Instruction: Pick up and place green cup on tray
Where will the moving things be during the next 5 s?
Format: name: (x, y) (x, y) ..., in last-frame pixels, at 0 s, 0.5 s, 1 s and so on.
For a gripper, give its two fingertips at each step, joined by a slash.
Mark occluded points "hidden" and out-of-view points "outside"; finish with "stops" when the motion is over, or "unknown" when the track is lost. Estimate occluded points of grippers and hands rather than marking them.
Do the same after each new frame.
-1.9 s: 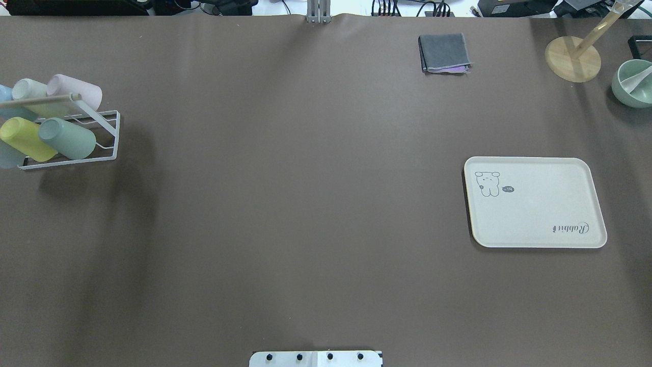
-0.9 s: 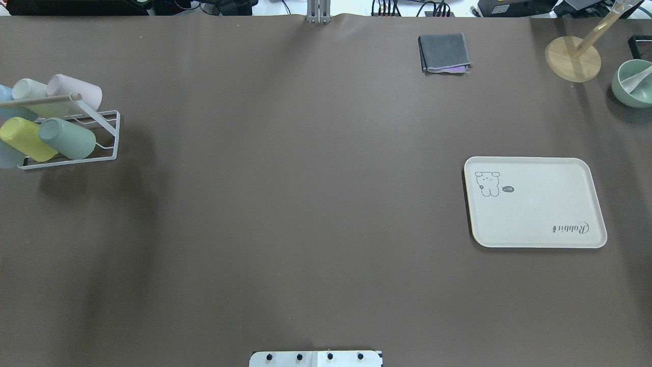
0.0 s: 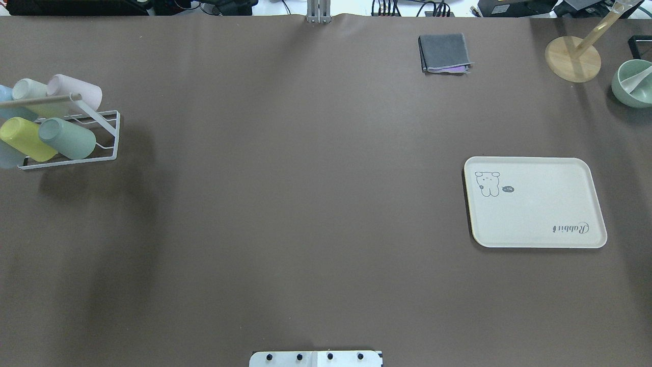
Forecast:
robot's left gripper: outside outside outside outside outside outside outside outside (2, 82)/(18, 130) (26, 95)/(27, 142) (54, 111)/(41, 153)
robot's right gripper: outside outside outside outside outside outside (602, 167)/(636, 166) (585, 173)/(618, 173) (582, 181)/(615, 181) (583, 197)/(614, 198) (583, 204)/(607, 205)

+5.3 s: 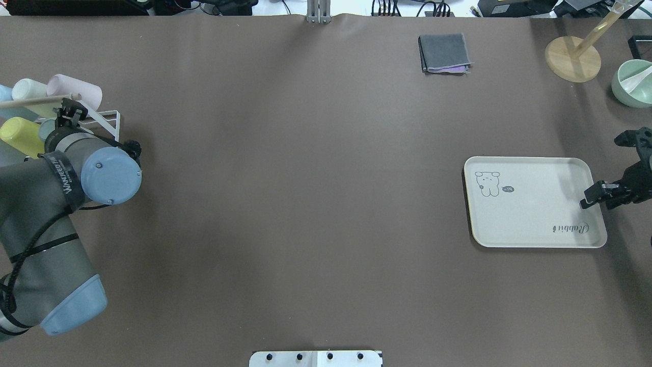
green cup: (67, 139) (67, 139) (67, 139) (67, 139) (66, 139) (65, 138) (64, 137) (62, 132) (52, 122) (38, 111) (41, 94)
white rabbit-print tray: (535, 202) (529, 205) (475, 197) (379, 181) (326, 181) (321, 188) (315, 194) stops
robot's left gripper: (62, 110)/(42, 149) (68, 109)/(41, 143) (78, 121)/(49, 152) (82, 127)/(55, 157) (86, 131)/(58, 160) (86, 131)/(59, 160) (83, 133)/(63, 154) (82, 128)/(63, 149) (78, 119)/(58, 141) (62, 107)/(42, 130) (58, 91)/(40, 116)
robot's right gripper: (589, 208)/(602, 208) (593, 209)/(595, 209) (552, 195)/(553, 195) (446, 181)/(448, 182) (395, 184)/(397, 184) (378, 190)/(380, 190) (378, 195)/(380, 195) (386, 196)/(403, 198) (424, 168)/(452, 174) (521, 151)/(550, 153) (639, 165)/outside

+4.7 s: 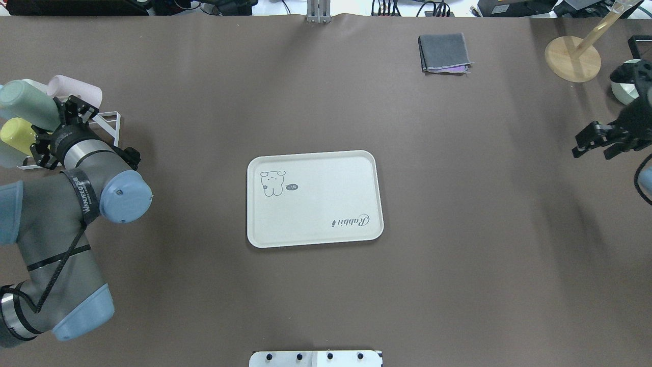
green cup: (31, 105) (48, 85) (69, 78) (115, 73) (176, 91) (236, 110) (293, 128) (328, 137) (331, 146) (324, 161) (323, 169)
robot's left gripper: (56, 101)/(36, 125) (72, 82)/(55, 109) (112, 70)/(101, 99) (148, 65)/(141, 95) (186, 65)/(185, 96) (237, 94)/(246, 123) (291, 115)/(304, 144) (326, 122)/(342, 149) (323, 139)/(338, 161) (317, 150)/(332, 172) (320, 161)/(334, 182)
robot's right gripper: (574, 155)/(603, 156) outside outside outside outside outside outside outside outside outside outside

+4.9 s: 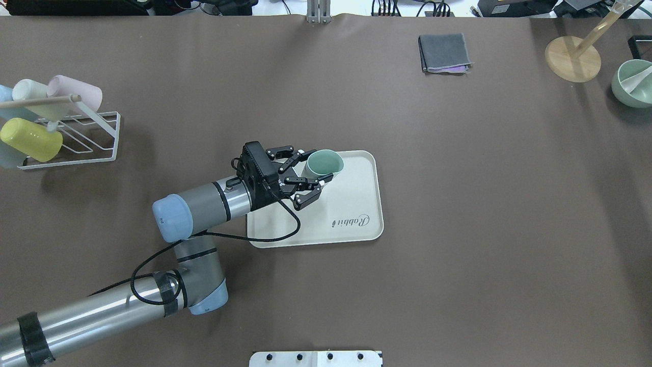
green cup: (323, 167) (325, 175) (314, 178) (304, 180) stops
robot's left gripper: (319, 158)/(333, 179) (319, 164)/(333, 185) (305, 162)/(324, 191) (296, 162)/(316, 193) (308, 152)/(330, 183) (294, 123)/(320, 153) (238, 85)/(264, 119) (180, 59)/(204, 99) (153, 60)/(180, 98) (64, 51)/(100, 78) outside

